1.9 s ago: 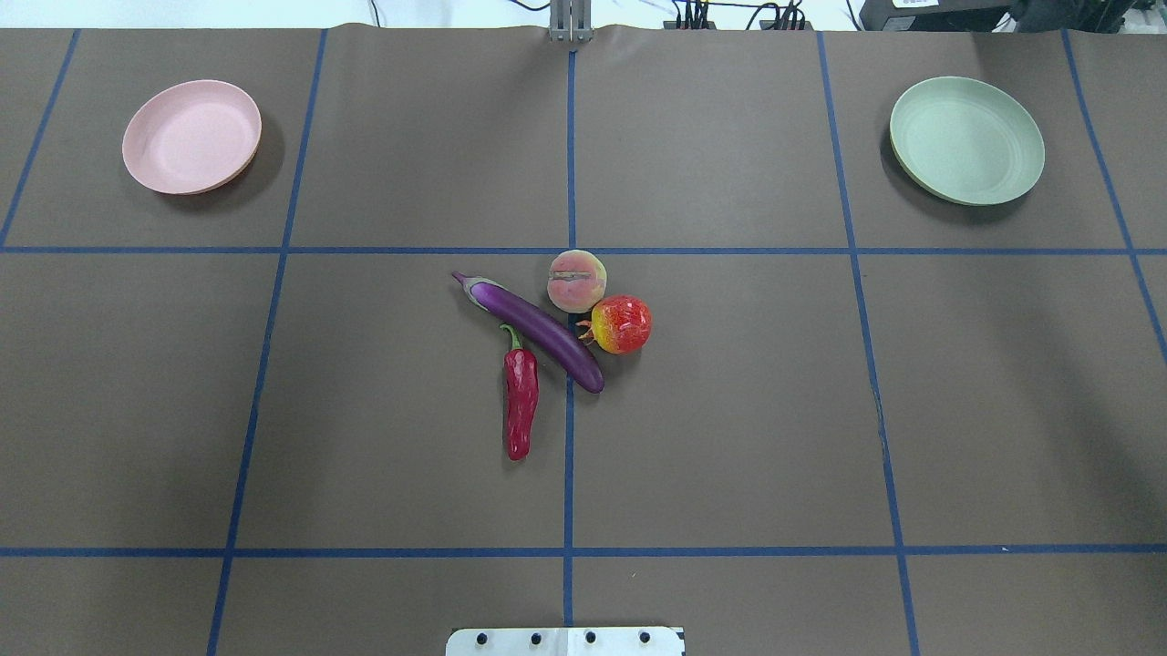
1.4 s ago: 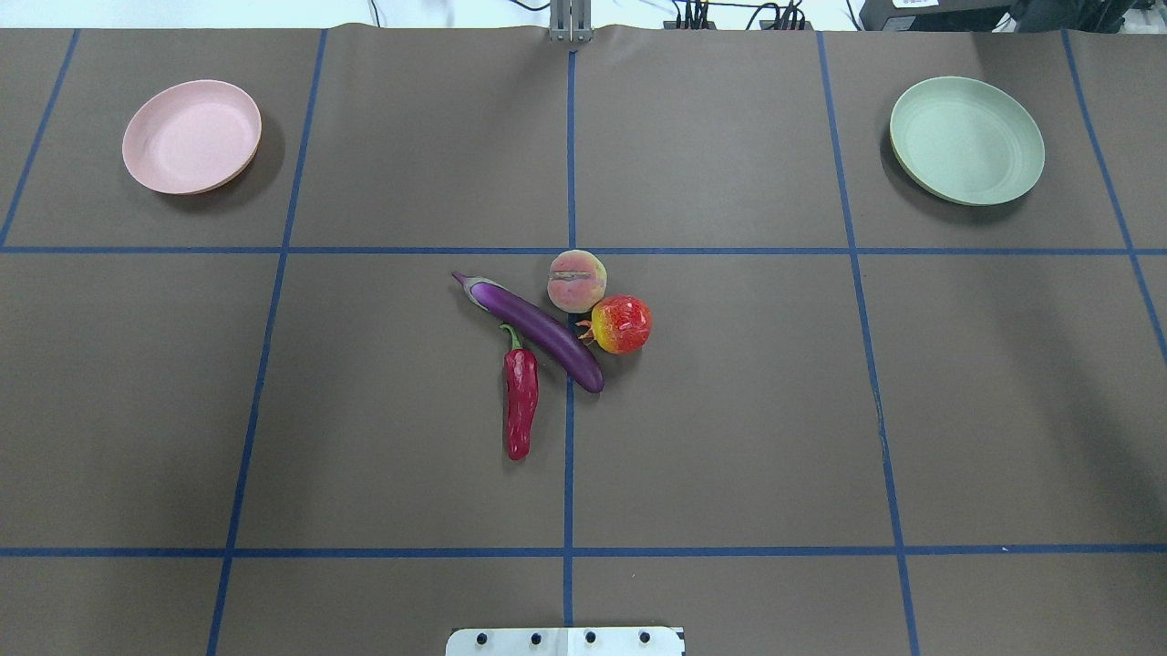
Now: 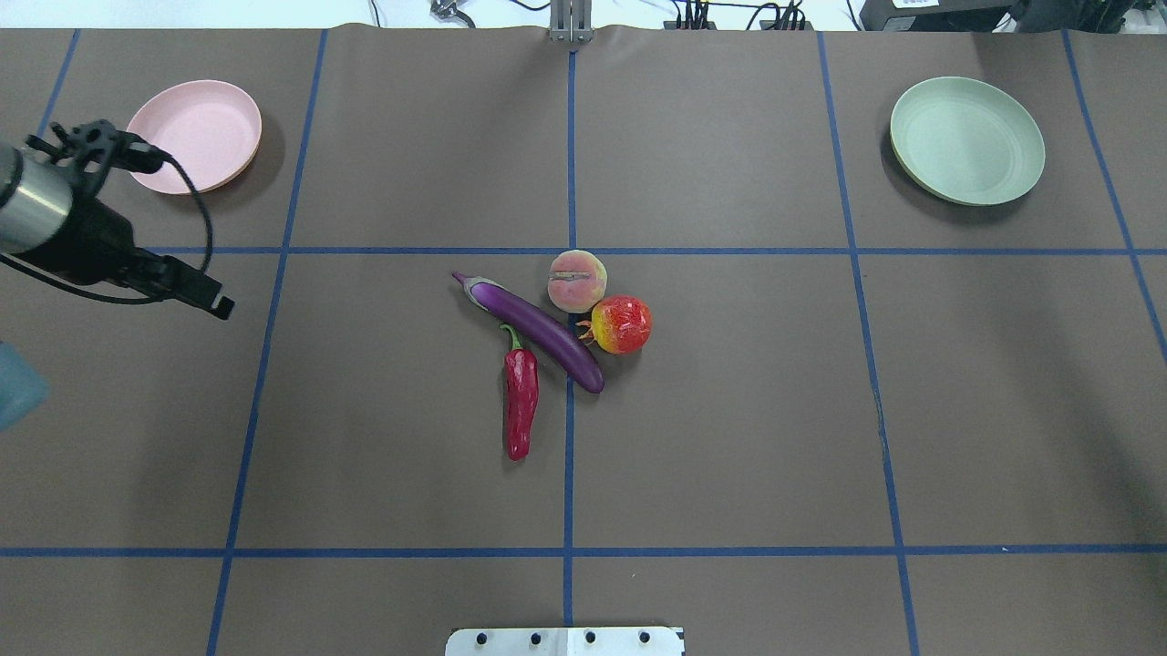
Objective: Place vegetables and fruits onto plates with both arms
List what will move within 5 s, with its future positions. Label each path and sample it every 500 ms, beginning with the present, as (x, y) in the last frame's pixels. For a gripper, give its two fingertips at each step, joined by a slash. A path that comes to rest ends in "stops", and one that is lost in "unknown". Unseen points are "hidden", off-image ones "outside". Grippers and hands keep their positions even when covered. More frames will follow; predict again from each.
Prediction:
red chili pepper: (522, 395) (522, 395) (522, 395) (522, 395) (508, 367) (370, 279) (217, 165) (176, 135) stops
robot's left gripper: (170, 295)/(229, 313) (374, 360)/(444, 376) (479, 372)/(548, 381) (486, 377)/(551, 385) (502, 367)/(529, 370) (361, 269)/(389, 266) (204, 156)/(231, 149) (161, 126)/(184, 116) (129, 94)/(176, 71) (146, 64)/(203, 33) (152, 65)/(209, 34)
robot's right gripper: outside outside outside outside outside (1159, 265)/outside (1126, 261)/outside (1023, 219)/(1088, 221) (842, 225)/(911, 236) (669, 271)/(738, 285) (604, 291)/(665, 318)

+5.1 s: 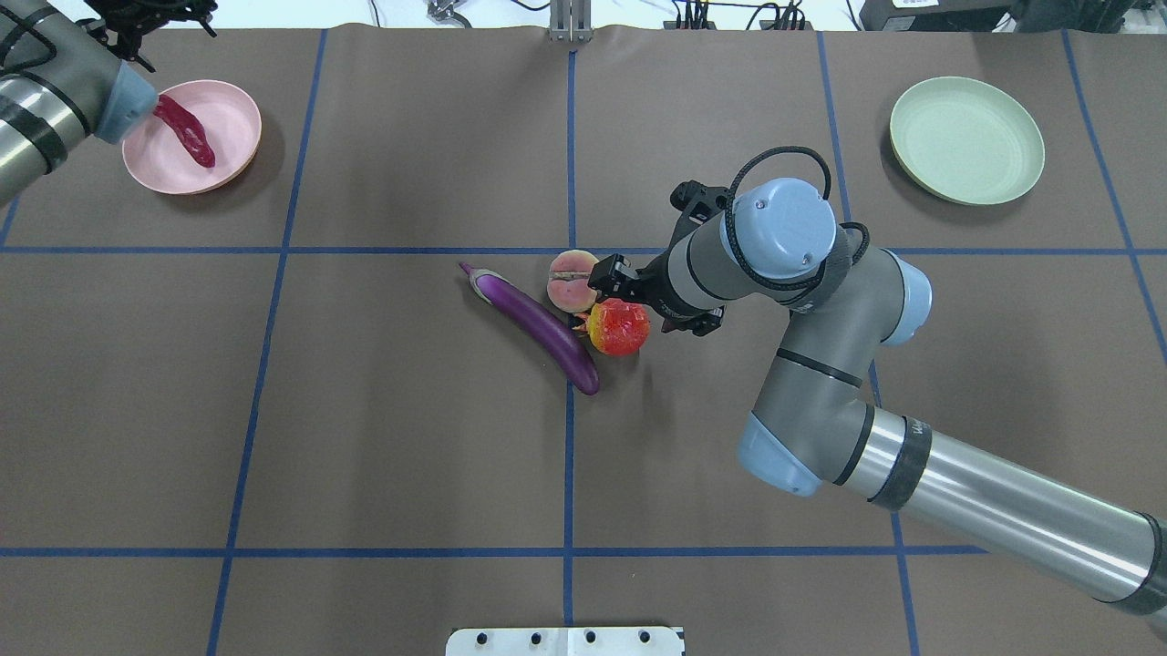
purple eggplant: (536, 328) (536, 328) (536, 328) (536, 328) (536, 328) (536, 328) (536, 328) (536, 328) (535, 324) (531, 304) (460, 255)
red pomegranate: (616, 326) (616, 326) (616, 326) (621, 327) (627, 314) (700, 223) (855, 134) (951, 109) (974, 113) (994, 131) (991, 143)
robot's left gripper: (153, 65)/(210, 34) (156, 65)/(213, 34) (159, 66)/(216, 35) (166, 70)/(223, 39) (194, 70)/(251, 37) (333, 148)/(379, 102) (449, 259)/(481, 204) (489, 319)/(519, 265) (496, 335)/(523, 287) (504, 303)/(516, 281) (433, 245)/(451, 223)
robot's right gripper: (602, 296)/(662, 323) (600, 304)/(660, 331) (598, 310)/(657, 336) (597, 314)/(652, 340) (602, 300)/(650, 326) (677, 206)/(725, 234) (823, 128)/(874, 143) (925, 105)/(979, 112) (949, 110)/(1003, 116) (968, 128)/(1022, 133) (964, 139)/(1029, 145)

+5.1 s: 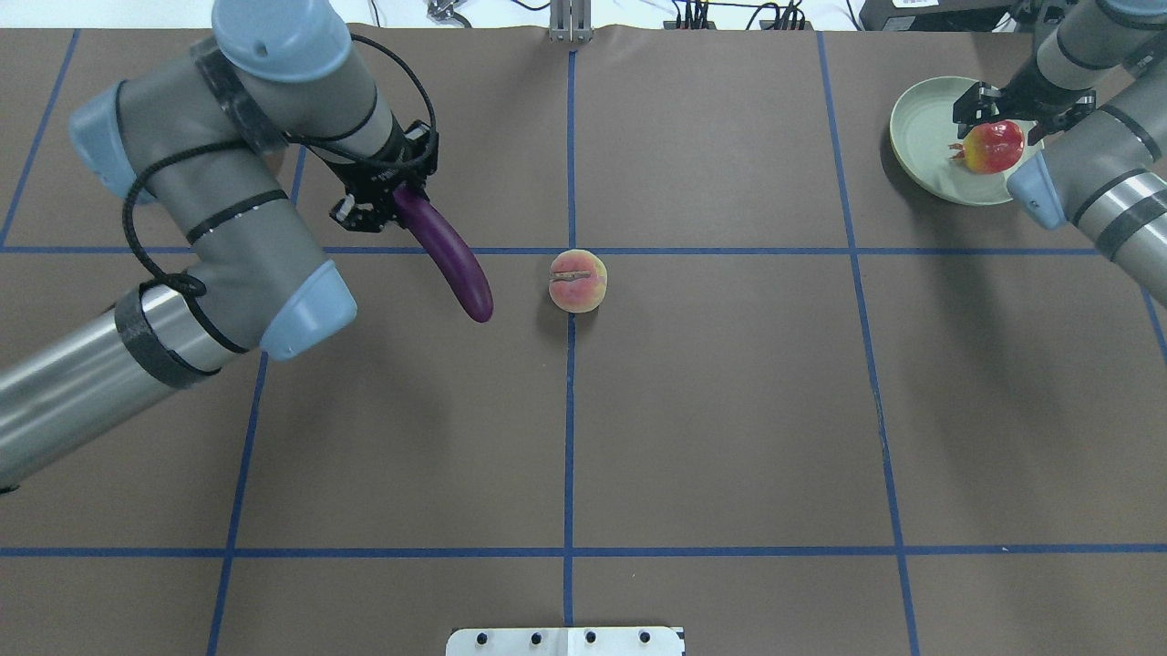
purple eggplant: (438, 241) (298, 138) (216, 102) (193, 104) (199, 103) stops
robot's left gripper: (400, 219)/(419, 198) (262, 114)/(279, 96) (181, 83)/(199, 68) (164, 77)/(183, 64) (167, 75)/(186, 62) (165, 83)/(203, 56) (167, 85)/(217, 50) (168, 72)/(222, 40) (181, 72)/(237, 40) (148, 98)/(209, 68) (136, 103)/(201, 72)
robot's right gripper: (959, 136)/(1023, 141) (903, 140)/(965, 150) (859, 154)/(921, 170) (849, 159)/(910, 176) (850, 164)/(911, 181) (843, 175)/(904, 191) (819, 189)/(879, 207) (718, 227)/(777, 253) (612, 251)/(673, 279) (569, 256)/(632, 282) (550, 260)/(612, 285)

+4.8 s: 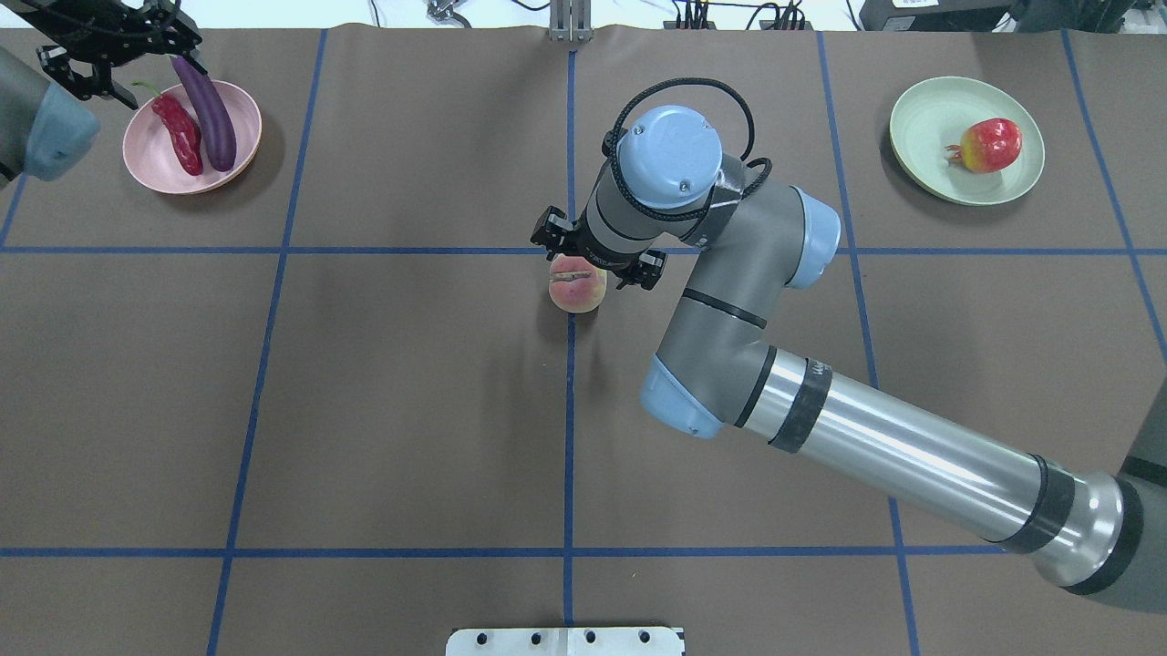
pink-yellow peach: (578, 281) (578, 281) (578, 281) (575, 281) (574, 281) (587, 253) (688, 166) (815, 99) (909, 73) (932, 89) (924, 111)
robot's left gripper: (139, 102)/(203, 71) (136, 105)/(201, 74) (132, 103)/(198, 71) (128, 108)/(193, 77) (127, 111)/(192, 79) (121, 115)/(187, 82) (98, 144)/(168, 110) (97, 173)/(170, 139) (108, 185)/(181, 153) stops
robot's right gripper: (555, 256)/(618, 282) (548, 264)/(610, 289) (544, 263)/(604, 288) (544, 269)/(604, 294) (547, 274)/(601, 297) (554, 262)/(604, 284) (649, 160)/(701, 176) (794, 92)/(848, 103) (882, 74)/(937, 84) (909, 89)/(962, 99) (905, 87)/(968, 97)

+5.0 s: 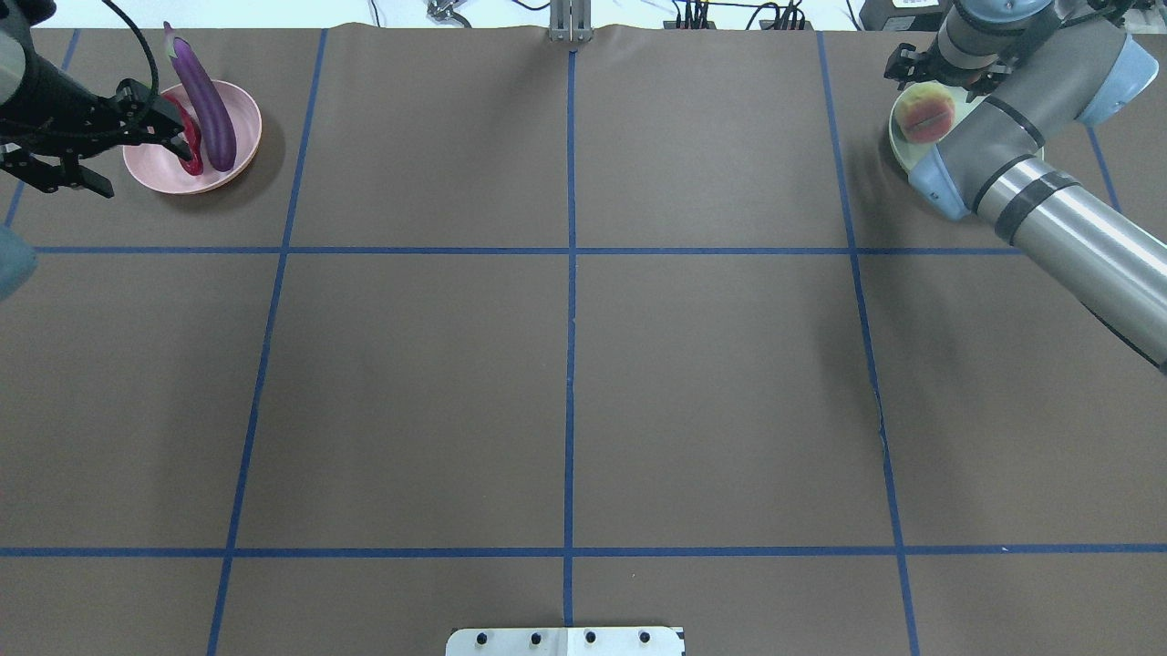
robot's left gripper: (111, 190)/(184, 158) (45, 234)/(125, 211) outside/(23, 298) outside outside outside outside outside outside outside outside
robot's right gripper: (904, 87)/(967, 98) (935, 95)/(1004, 104) (1045, 112)/(1116, 117) (1160, 164)/outside outside outside outside outside outside outside outside

